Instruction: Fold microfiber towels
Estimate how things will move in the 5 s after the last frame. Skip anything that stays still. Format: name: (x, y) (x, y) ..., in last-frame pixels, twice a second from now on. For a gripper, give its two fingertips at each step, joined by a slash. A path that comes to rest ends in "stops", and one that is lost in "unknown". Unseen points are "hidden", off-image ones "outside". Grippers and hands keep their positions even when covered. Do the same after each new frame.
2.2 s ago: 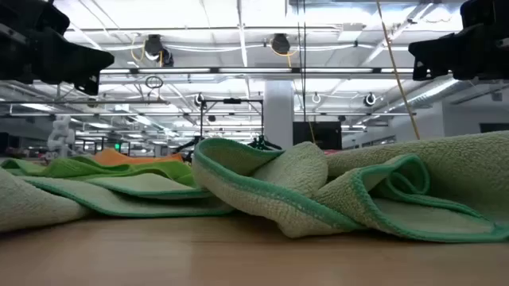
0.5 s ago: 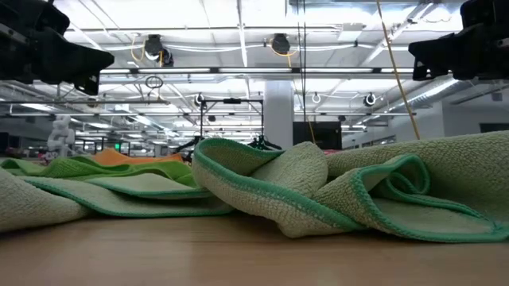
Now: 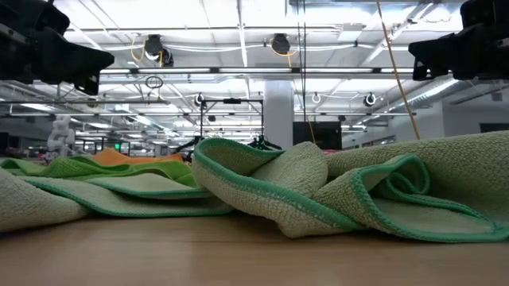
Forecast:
robot's left gripper: (113, 61)/(110, 59) (113, 61)/(110, 59) (113, 61)/(110, 59) (113, 61)/(110, 59) (113, 61)/(110, 59) (113, 61)/(110, 59) (113, 60)/(110, 58) (112, 60)/(110, 58) (99, 18)/(95, 14) outside outside

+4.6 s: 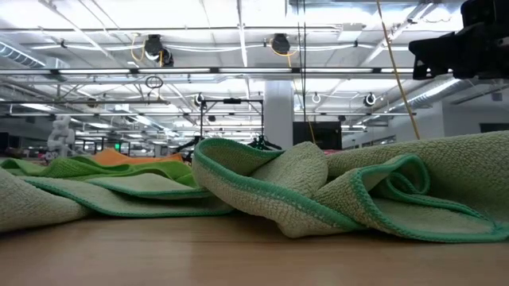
robot's left gripper: outside outside outside outside outside outside (200, 46)/(193, 40) (260, 134)/(250, 139) (269, 142)/(268, 136) (256, 162)/(257, 163) (226, 171)/(226, 171)
robot's right gripper: (411, 62)/(411, 62) (411, 62)/(411, 62) (407, 52)/(407, 52) (404, 5)/(404, 5) outside outside (333, 30)/(333, 30) (335, 55)/(334, 56) (336, 52)/(334, 59) stops

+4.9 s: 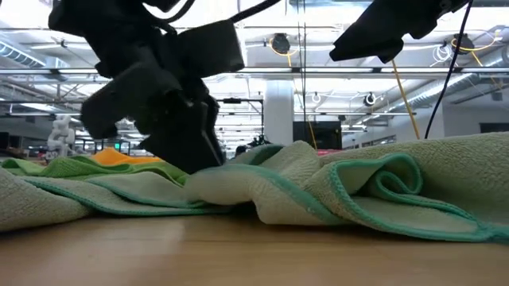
pale green towel with teal trim: (355, 188) (341, 178) (327, 168) (320, 160) (323, 156) (328, 152) (334, 147) (337, 145) (340, 151) (311, 145) (293, 140)
robot's left gripper: (228, 182)/(226, 185) (212, 84)/(211, 83) (200, 76)/(199, 76) (201, 76)/(200, 76) (214, 67)/(208, 58) (210, 33)/(201, 14) (199, 48)/(187, 32) (233, 27)/(225, 5) (290, 68)/(295, 58) (255, 82)/(269, 85) (231, 72)/(234, 69)
robot's right gripper: (335, 50)/(333, 57) (288, 49)/(285, 55) (246, 45)/(243, 53) (238, 52)/(238, 52) (240, 28)/(240, 28) outside outside outside outside (325, 2)/(325, 2) (318, 31)/(318, 31)

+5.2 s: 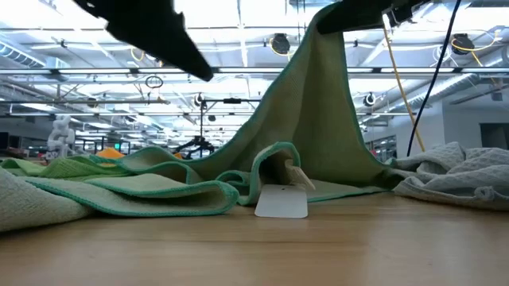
pale green towel with teal trim: (294, 141) (292, 143) (292, 144) (292, 145) (293, 145) (293, 145) (293, 145) (293, 145) (292, 145) (292, 145) (287, 115)
robot's left gripper: (211, 80)/(210, 77) (176, 98)/(166, 94) (138, 126)/(118, 139) (132, 135)/(124, 154) (107, 118)/(103, 129) (139, 134)/(136, 147) (132, 129)/(126, 135) (131, 147)/(126, 146) (135, 158)/(126, 157) (142, 158)/(139, 158) (145, 44)/(145, 44)
robot's right gripper: (318, 31)/(318, 31) (315, 37)/(315, 37) (313, 40)/(313, 40) (311, 41)/(311, 41) (310, 42)/(310, 42) (309, 43)/(309, 43) (309, 43)/(309, 43) (308, 42)/(308, 42) (308, 42)/(308, 42) (308, 42)/(308, 42) outside

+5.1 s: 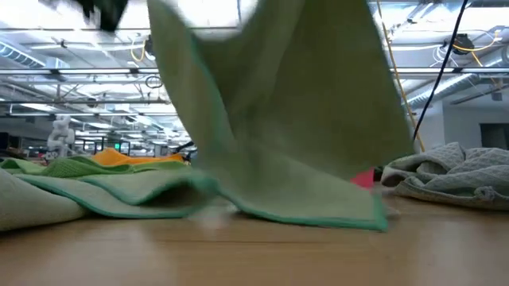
pale green towel with teal trim: (286, 107) (219, 68) (248, 121) (251, 132) (249, 146) (256, 153) (259, 158) stops
robot's left gripper: outside outside (164, 37)/(164, 37) (168, 62)/(168, 62) (163, 80)/(163, 79) (147, 124)/(149, 126) (129, 129)/(135, 129) (108, 110)/(110, 99) (112, 146)/(116, 150) (132, 159)/(128, 163) (130, 154)/(126, 157)
robot's right gripper: outside outside outside (351, 38)/(351, 38) (352, 77)/(352, 77) (346, 85)/(346, 85) (346, 86)/(346, 86) (346, 86)/(346, 86) (343, 85)/(343, 85) stops

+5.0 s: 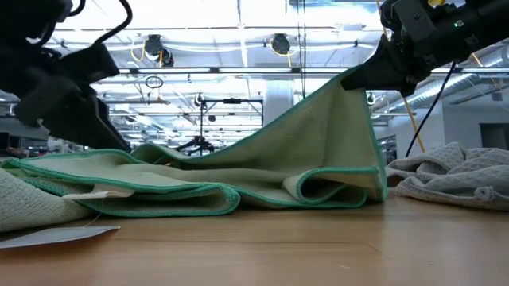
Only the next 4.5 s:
pale green towel with teal trim: (258, 160) (258, 160) (252, 156) (243, 149) (237, 137) (233, 126) (234, 101) (237, 111) (239, 134) (237, 144)
robot's left gripper: (130, 154)/(126, 157) (141, 162)/(139, 166) (155, 111)/(154, 111) (137, 74)/(137, 74) (121, 82)/(120, 82) (150, 45)/(150, 45) outside outside (138, 73)/(138, 73) (108, 71)/(108, 71)
robot's right gripper: (342, 87)/(342, 87) (342, 87)/(342, 87) (341, 87)/(341, 87) (342, 81)/(342, 81) (340, 72)/(340, 72) (329, 36)/(329, 36) outside outside (326, 49)/(326, 49) (352, 102)/(352, 102)

